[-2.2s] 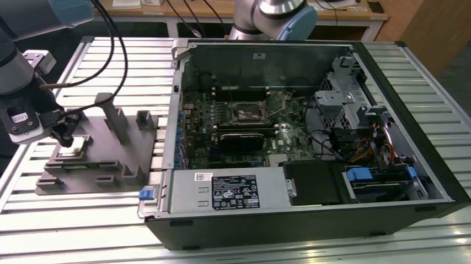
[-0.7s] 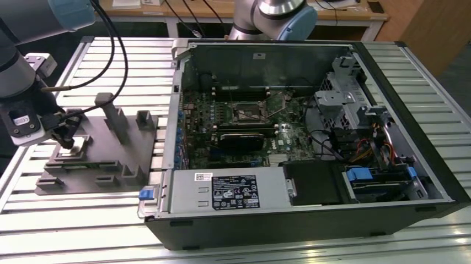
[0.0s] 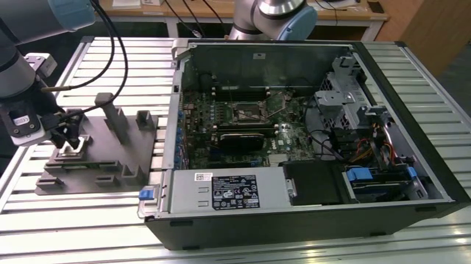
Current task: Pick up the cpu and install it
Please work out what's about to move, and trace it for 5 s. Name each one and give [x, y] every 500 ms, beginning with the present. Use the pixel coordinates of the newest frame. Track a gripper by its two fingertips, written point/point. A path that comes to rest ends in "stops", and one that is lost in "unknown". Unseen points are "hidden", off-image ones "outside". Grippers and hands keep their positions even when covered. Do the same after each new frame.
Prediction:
gripper: [79, 149]/[69, 148] [83, 148]/[65, 148] [86, 148]/[61, 147] [86, 148]/[61, 149] stops

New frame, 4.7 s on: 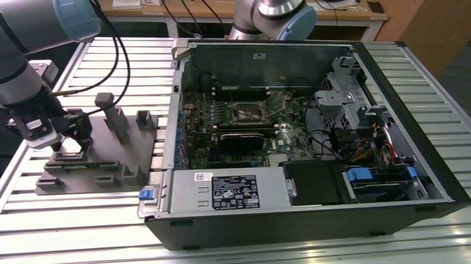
silver square CPU: [72, 147] [72, 147] [72, 147] [72, 147] [72, 147] [72, 147] [71, 145] [69, 144] [68, 142] [66, 141] [65, 140]

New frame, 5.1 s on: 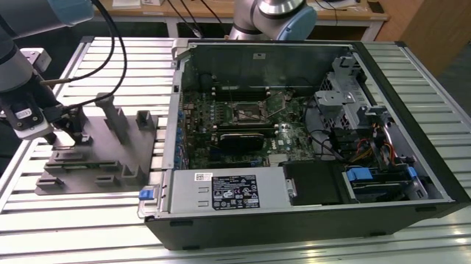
silver square CPU: [65, 139] [64, 138] [63, 137] [61, 136] [60, 134] [58, 133] [57, 132] [56, 130] [55, 129] stops
gripper: [82, 144]/[61, 145] [81, 143]/[60, 144] [81, 142]/[59, 143] [80, 141]/[58, 142] [79, 139]/[57, 140] [78, 138]/[56, 139] [77, 137]/[54, 138] [76, 135]/[53, 136] [75, 134]/[52, 135] stops

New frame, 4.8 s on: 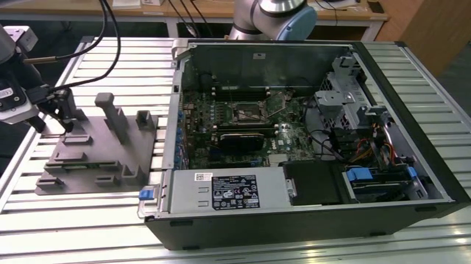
silver square CPU: [53, 128] [52, 126] [51, 125] [50, 124] [49, 123] [48, 122] [47, 120] [45, 118] [43, 116] [41, 114] [39, 111]
gripper: [73, 133]/[51, 134] [73, 132]/[50, 133] [72, 131]/[49, 132] [71, 130]/[48, 131] [70, 129]/[47, 130] [70, 128]/[46, 129] [68, 126]/[45, 127] [67, 124]/[43, 125] [65, 121]/[40, 123] [63, 119]/[38, 120] [61, 117]/[36, 118]

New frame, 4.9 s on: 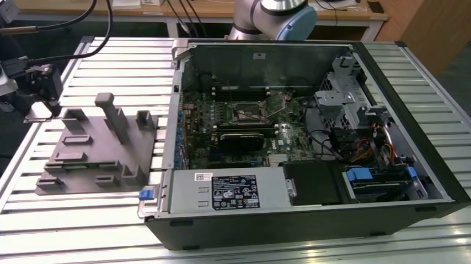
silver square CPU: [39, 111] [37, 109] [35, 107] [32, 104] [30, 101] [28, 99] [25, 96] [23, 93] [20, 91] [18, 88] [17, 86]
gripper: [61, 118]/[37, 119] [60, 115]/[35, 116] [58, 113]/[33, 114] [56, 111]/[30, 112] [54, 108]/[28, 109] [52, 105]/[25, 106] [50, 103]/[23, 104] [48, 101]/[21, 102] [46, 98]/[19, 99] [45, 96]/[17, 97] [43, 94]/[15, 95]

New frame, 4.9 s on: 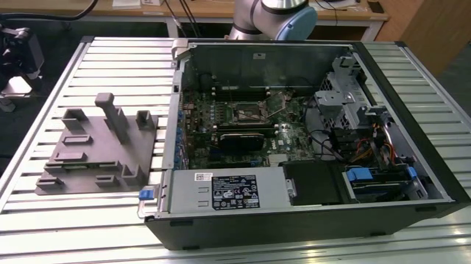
silver square CPU: [17, 87] [15, 85] [14, 82] [11, 80] [8, 76] [5, 71] [3, 67] [1, 64] [0, 62] [1, 62] [4, 62]
gripper: [43, 95]/[16, 96] [42, 93]/[14, 94] [40, 91]/[12, 92] [38, 88]/[10, 89] [36, 85]/[7, 86] [32, 80]/[3, 81] [30, 77]/outside [27, 73]/outside [26, 72]/outside [26, 71]/outside [32, 71]/[1, 72]

